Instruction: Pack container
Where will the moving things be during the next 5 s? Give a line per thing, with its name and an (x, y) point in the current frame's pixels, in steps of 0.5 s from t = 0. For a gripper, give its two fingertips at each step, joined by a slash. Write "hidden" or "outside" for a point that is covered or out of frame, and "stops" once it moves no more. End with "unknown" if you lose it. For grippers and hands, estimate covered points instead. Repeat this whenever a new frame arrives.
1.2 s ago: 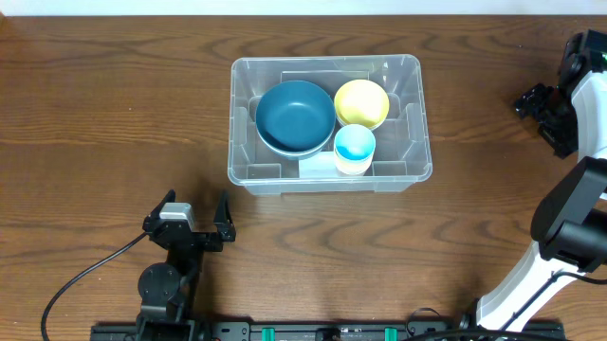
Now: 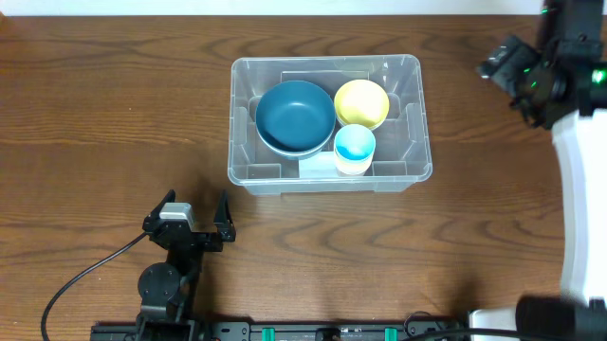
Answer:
robot's right gripper: (491, 61)/(535, 98) (446, 76)/(498, 98) (441, 141)/(493, 134) (431, 179)/(481, 168) (426, 191)/(476, 182) stops

